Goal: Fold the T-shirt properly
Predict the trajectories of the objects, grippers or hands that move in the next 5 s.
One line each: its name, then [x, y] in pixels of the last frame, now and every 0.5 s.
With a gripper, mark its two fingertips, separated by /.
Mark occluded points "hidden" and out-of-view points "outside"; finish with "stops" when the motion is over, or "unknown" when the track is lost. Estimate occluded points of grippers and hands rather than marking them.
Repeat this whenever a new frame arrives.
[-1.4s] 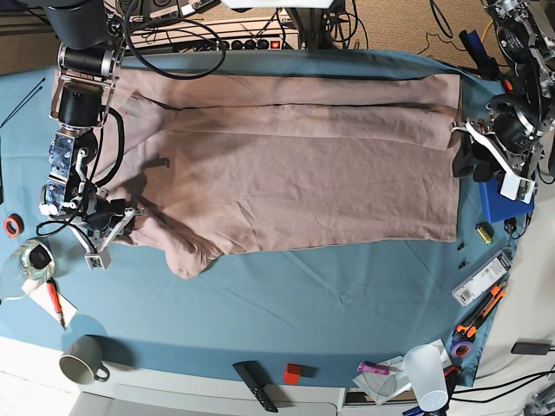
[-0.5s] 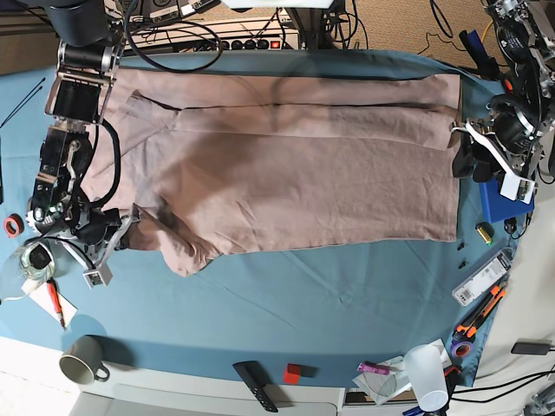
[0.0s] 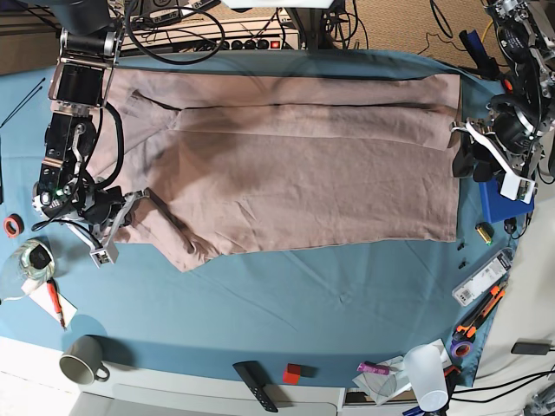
pink T-shirt: [266, 161] [265, 161] [264, 160] [264, 159] [264, 159] [263, 159] [262, 157] [259, 148] [256, 139] [252, 131] [249, 125]
robot's left gripper: [474, 182]/[455, 177] [474, 182]/[455, 177] [474, 182]/[455, 177] [480, 233]/[460, 230] [468, 243]/[439, 242] [448, 230]/[422, 232] [434, 222]/[432, 222] [437, 226]/[436, 226] [447, 203]/[445, 203] [437, 175]/[436, 174] [448, 163]/[447, 163]
robot's right gripper: [129, 210]/[128, 211] [150, 191]/[150, 191] [166, 158]/[165, 159] [134, 169]/[133, 170] [133, 164]/[132, 164] [133, 164]/[132, 164] [135, 169]/[134, 169] [116, 171]/[115, 171] [92, 151]/[92, 151] [63, 139]/[63, 139] [52, 134]/[51, 134]

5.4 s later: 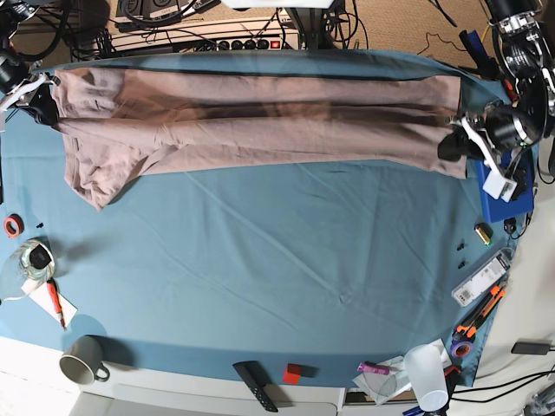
pink T-shirt: [247, 122] [244, 121] [241, 120] [240, 120] [238, 121] [235, 121] [234, 119] [241, 120] [212, 120] [191, 122] [182, 122]
robot's left gripper: [442, 160]/[441, 160] [441, 151]/[440, 150] [440, 144]/[439, 144] [449, 131]/[429, 125] [446, 128]/[425, 126] [412, 128]/[398, 126] [420, 126]/[416, 126] [414, 140]/[410, 139] [350, 129]/[346, 125] [271, 133]/[268, 128] [232, 136]/[229, 131]
robot's right gripper: [60, 115]/[59, 115] [50, 104]/[49, 104] [53, 99]/[52, 99] [56, 98]/[48, 97] stops

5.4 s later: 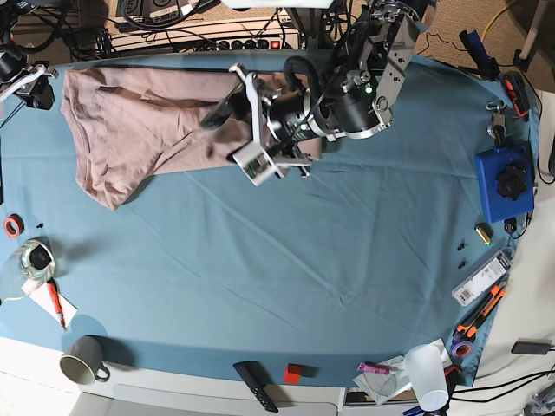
pink T-shirt: [180, 122] [180, 120] [180, 120] [180, 120] [180, 120] [180, 120] [180, 120] [179, 121] [149, 150] [137, 151] [145, 148]
robot's left gripper: [227, 157]/[205, 127] [254, 156]/[229, 132] [277, 147]/[252, 125] [285, 118]/[260, 96] [285, 112]/[261, 90] [284, 113]/[260, 92] [284, 114]/[259, 93] [283, 117]/[258, 95] [283, 117]/[258, 95] [284, 117]/[259, 96] [351, 148]/[329, 140]
robot's right gripper: [55, 98]/[47, 98] [55, 99]/[47, 98] [48, 115]/[40, 114] [44, 114]/[27, 112] [57, 140]/[45, 137] [80, 137]/[71, 131] [111, 145]/[104, 140] [131, 135]/[128, 134] [84, 181]/[83, 180] [74, 178]/[73, 177] [88, 170]/[86, 170]

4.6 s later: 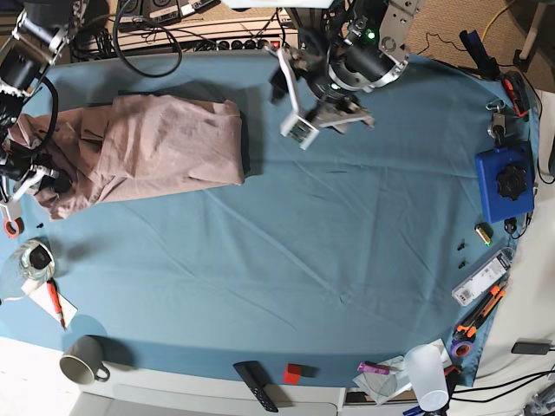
pink T-shirt: [134, 151] [148, 147] [163, 144] [176, 147] [188, 146] [193, 144] stops
robot's left gripper: [296, 122]/[269, 102] [362, 152]/[340, 145] [396, 160]/[374, 156] [398, 155]/[375, 150] [397, 149]/[375, 145] [406, 142]/[384, 139] [407, 143]/[385, 139] [406, 145]/[384, 142] [412, 148]/[391, 144] [425, 149]/[424, 149] [465, 128]/[464, 128]
robot's right gripper: [72, 180]/[71, 179] [99, 169]/[96, 170] [149, 161]/[147, 163] [186, 174]/[184, 176] [214, 168]/[205, 178] [200, 171]/[190, 181] [191, 136]/[190, 136] [182, 198]/[181, 199] [183, 186]/[182, 186] [163, 176]/[162, 176] [164, 105]/[164, 105]

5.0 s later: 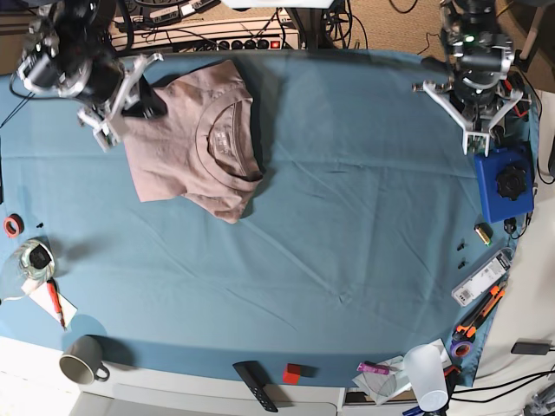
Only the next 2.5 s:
robot's left gripper: [465, 128]/[464, 128] [469, 69]/[469, 69] [459, 14]/[459, 14] outside outside [404, 15]/[404, 15]
robot's right gripper: [164, 105]/[164, 105] [131, 39]/[131, 39] outside outside outside [186, 33]/[185, 34]

